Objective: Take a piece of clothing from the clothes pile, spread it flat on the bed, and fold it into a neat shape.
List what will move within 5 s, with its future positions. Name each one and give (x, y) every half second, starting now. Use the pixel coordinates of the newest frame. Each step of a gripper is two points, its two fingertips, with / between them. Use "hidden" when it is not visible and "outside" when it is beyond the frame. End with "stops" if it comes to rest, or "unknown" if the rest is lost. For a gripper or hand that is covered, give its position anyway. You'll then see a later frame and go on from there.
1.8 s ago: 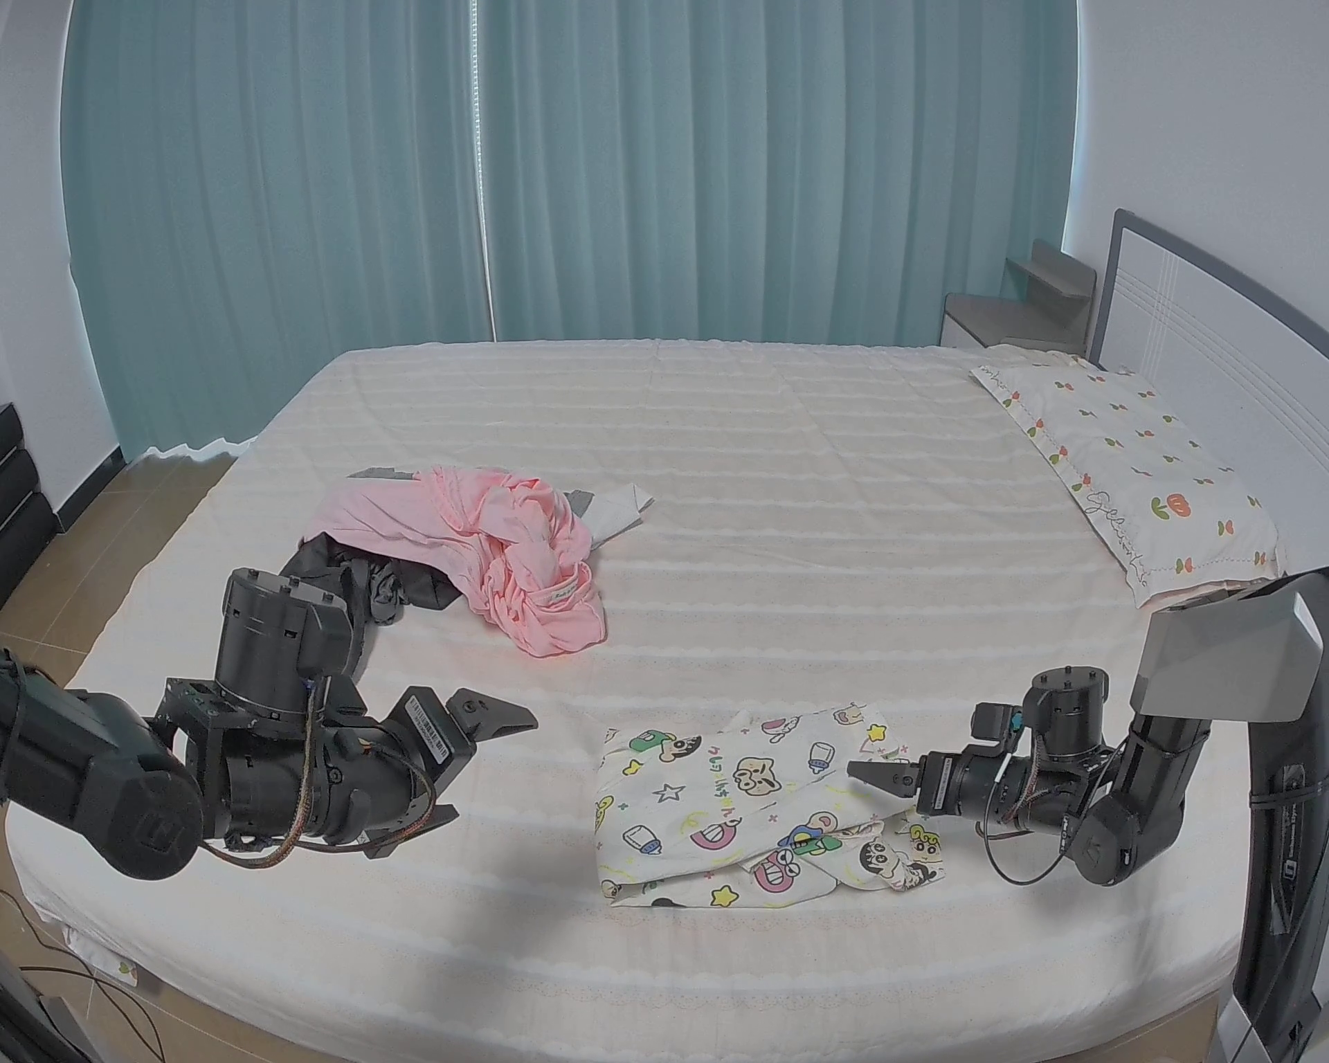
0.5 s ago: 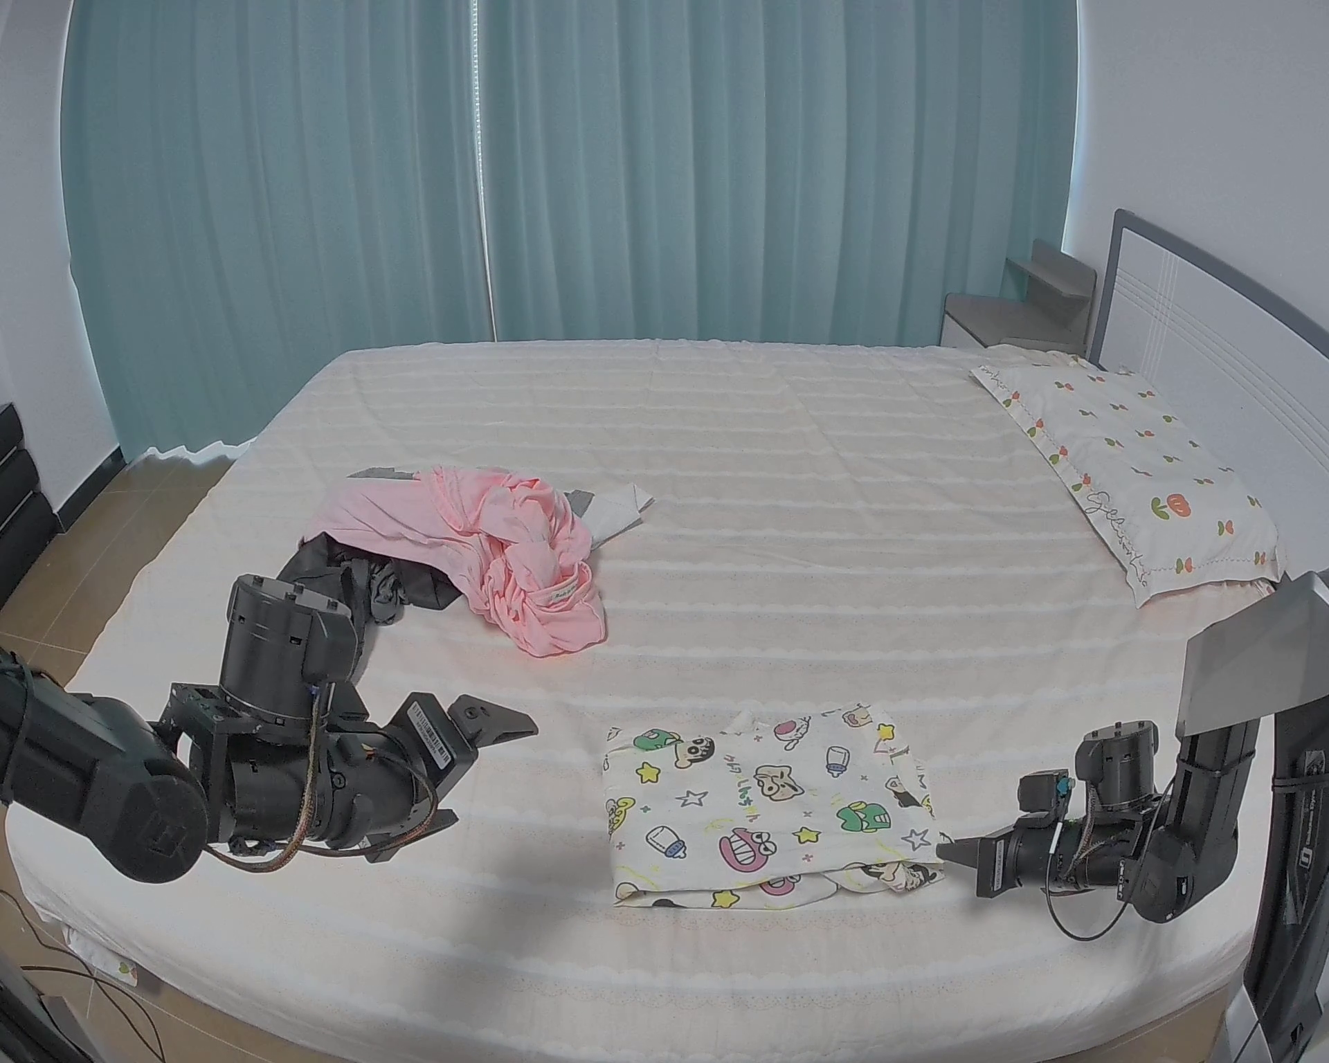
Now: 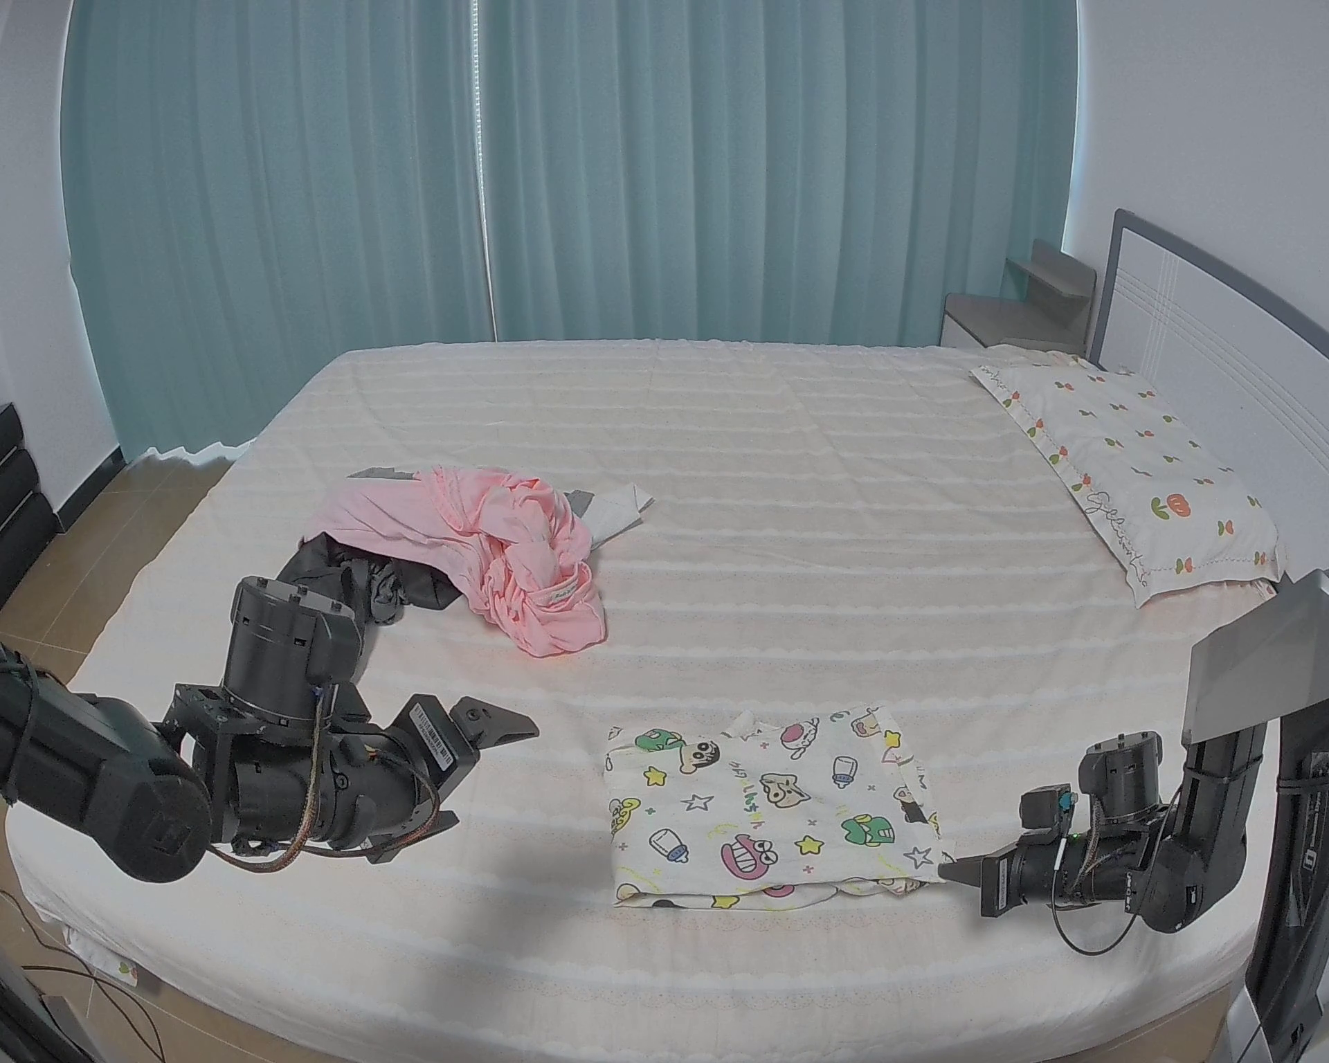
robot's left gripper: (454, 816)/(531, 733) (459, 817)/(535, 735) (466, 811)/(538, 730) (468, 826)/(538, 748) (469, 830)/(540, 752) stops
robot's right gripper: (942, 867)/(944, 866) (922, 852)/(983, 827) (889, 694)/(945, 697) (834, 719)/(890, 726) (832, 732)/(886, 736) (865, 738)/(868, 738) (893, 726)/(896, 726) (876, 730)/(923, 739) (876, 763)/(933, 772) (884, 813)/(945, 816) (906, 835)/(920, 834)

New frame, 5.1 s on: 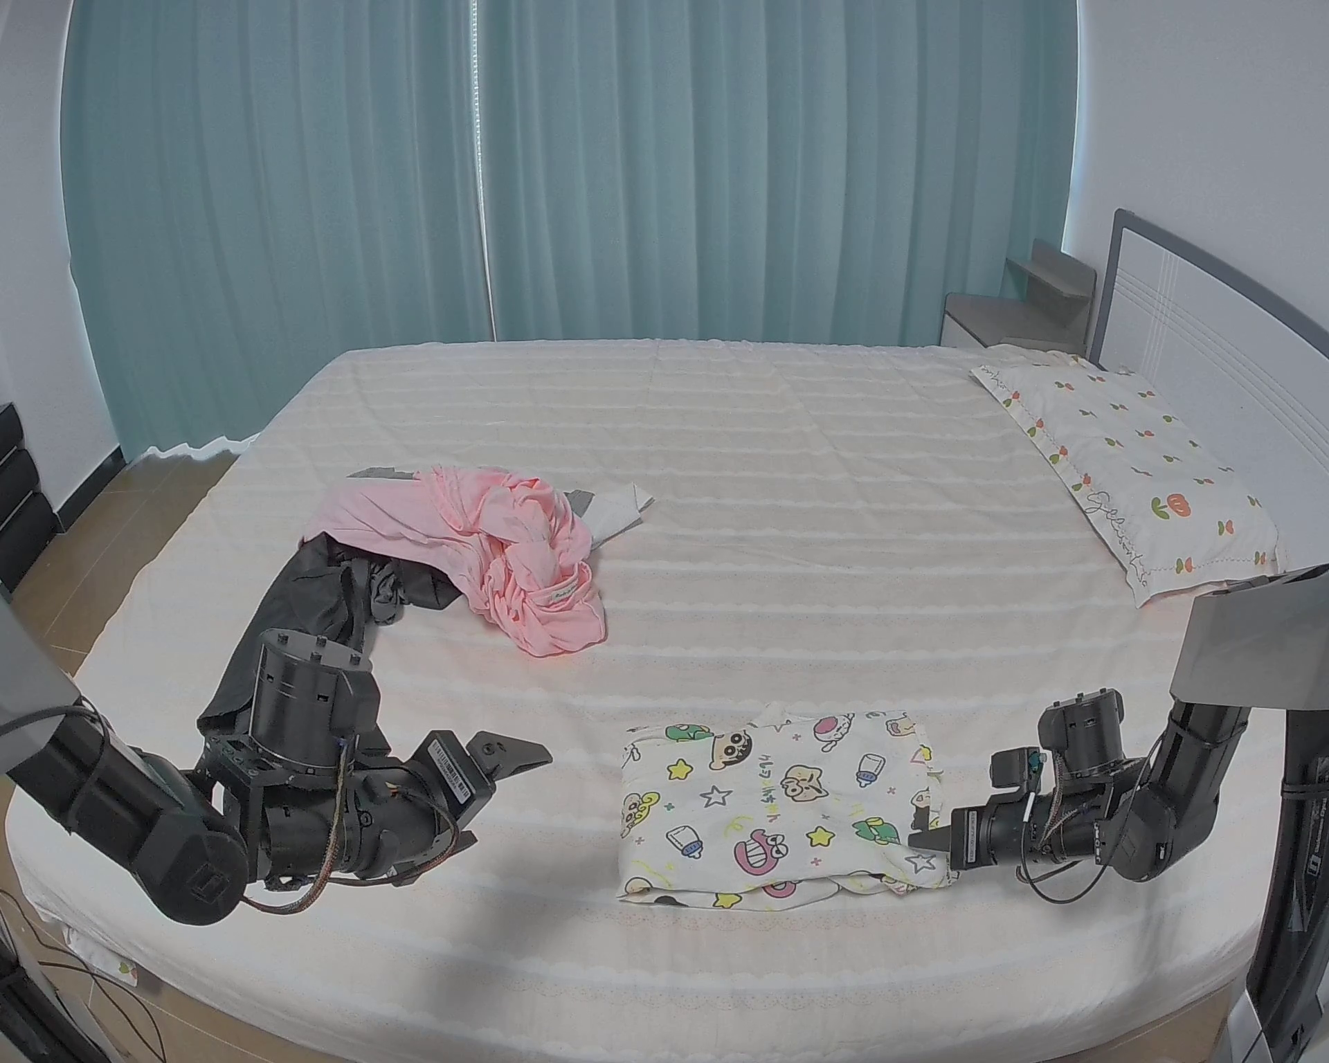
robot's left gripper: (472, 836)/(544, 759) (472, 836)/(544, 760) (472, 837)/(544, 761) (474, 792)/(550, 719) (545, 791)/(636, 760) (611, 812)/(702, 795) (640, 810)/(718, 796) (662, 803)/(669, 802) (653, 803)/(661, 801) (653, 782)/(660, 780) (652, 773)/(660, 771)
robot's right gripper: (914, 839)/(917, 839) (941, 874)/(943, 873) (946, 870)/(952, 868) (918, 860)/(979, 840) (881, 806)/(942, 805) (860, 816)/(930, 813) (835, 811)/(902, 812) (860, 812)/(865, 812) (865, 802)/(870, 802) (869, 788)/(874, 789) (875, 783)/(880, 783)

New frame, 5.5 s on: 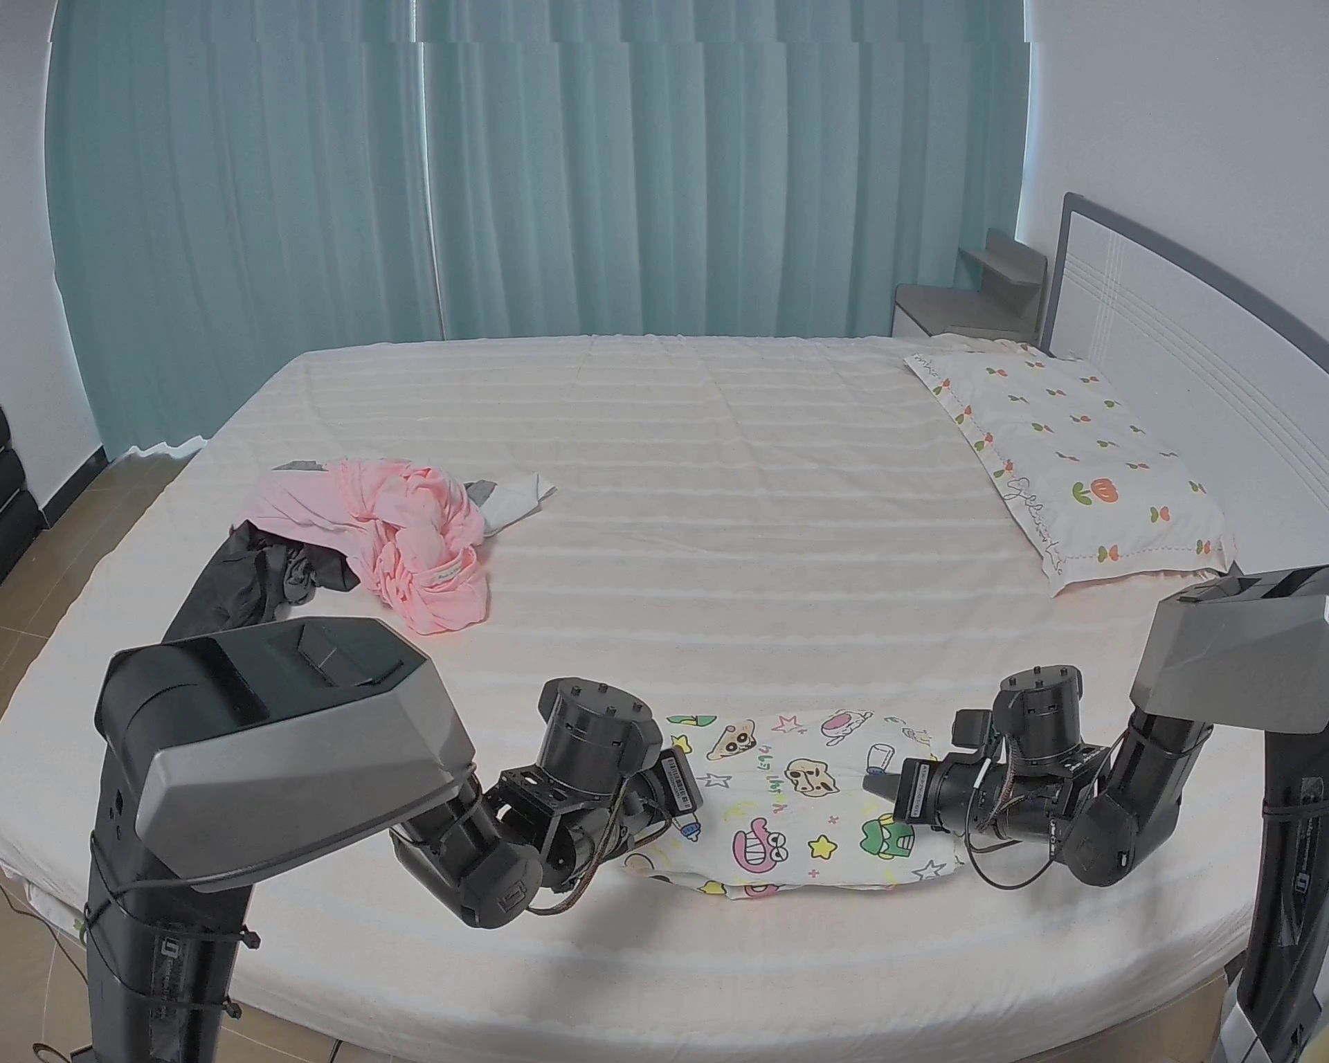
white cartoon-print garment: (789, 804) (789, 807) (781, 824) (778, 826) (775, 827) (772, 828) (768, 830) stops
robot's left gripper: (651, 765)/(658, 763) (650, 770)/(657, 768) (638, 792)/(651, 788) (567, 827)/(661, 811) (540, 841)/(637, 835) (527, 804)/(615, 768) (467, 779)/(544, 731) (529, 773)/(605, 730) (576, 781)/(652, 739) (599, 791)/(667, 756) (621, 755)/(626, 753)
robot's right gripper: (880, 776)/(885, 777) (881, 780)/(886, 780) (877, 799)/(882, 800) (853, 848)/(926, 836) (888, 866)/(963, 841) (874, 747)/(947, 749) (783, 721)/(850, 744) (817, 673)/(880, 705) (829, 679)/(891, 711) stops

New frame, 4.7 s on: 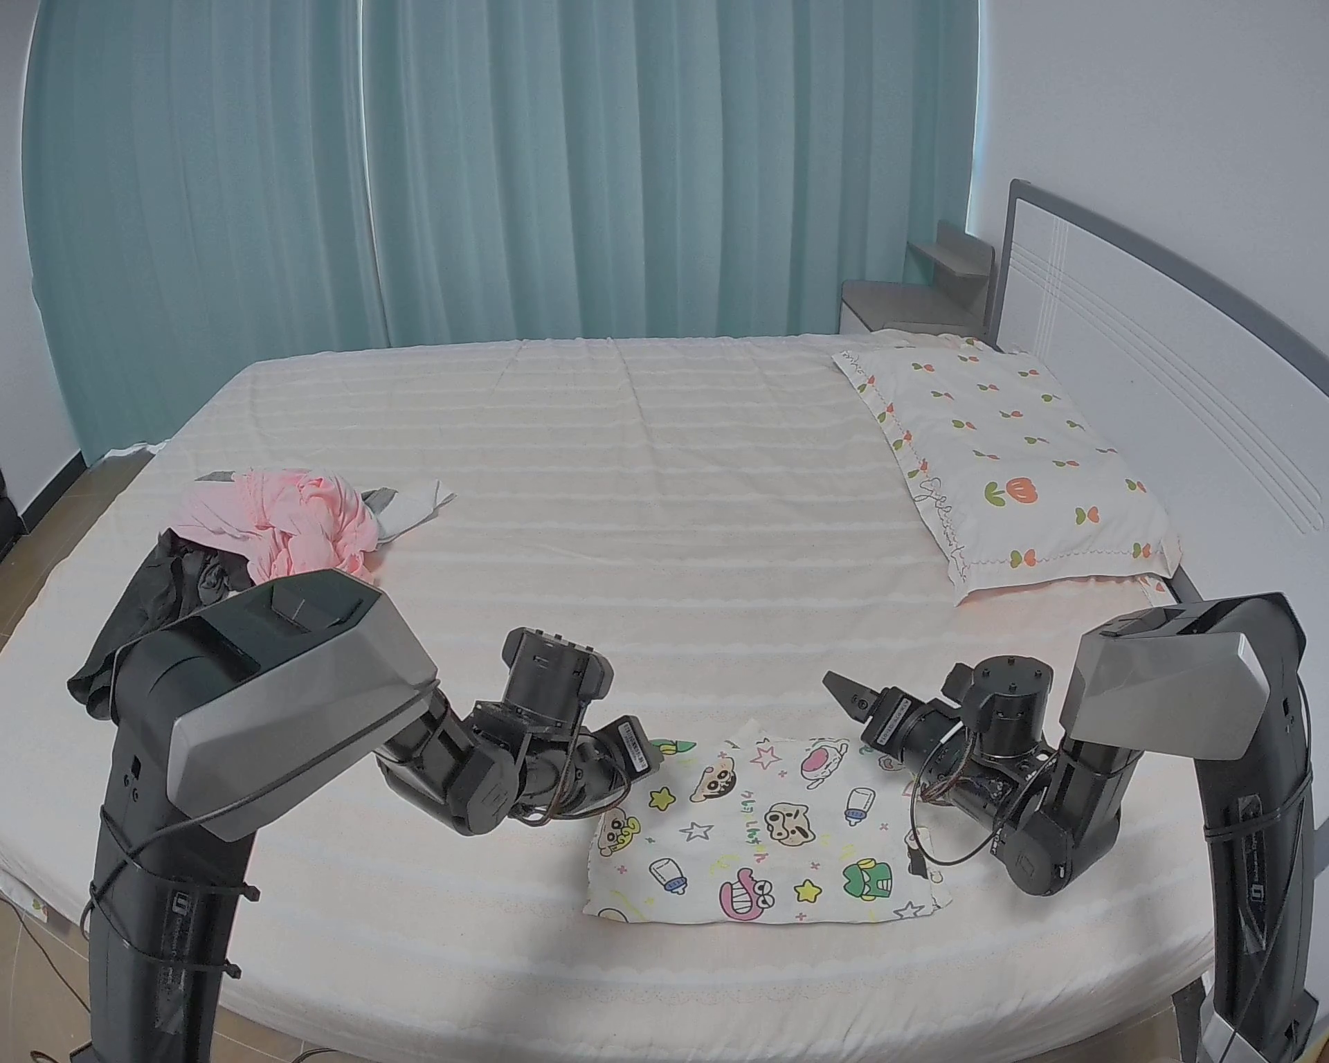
robot's left gripper: (628, 768)/(650, 757) (622, 743)/(627, 741) (561, 751)/(643, 723) (564, 781)/(658, 772) (544, 810)/(639, 806) (458, 686)/(559, 657) (239, 627)/(343, 588) (30, 679)/(108, 668) outside outside/(80, 878) (72, 878)/(173, 953)
robot's right gripper: (833, 677)/(894, 709) (832, 681)/(894, 712) (829, 688)/(892, 719) (831, 688)/(894, 719) (840, 676)/(903, 708) (946, 612)/(1014, 640) (1129, 642)/(1194, 648) (1215, 838)/(1283, 795) (1248, 884)/(1327, 834) stops

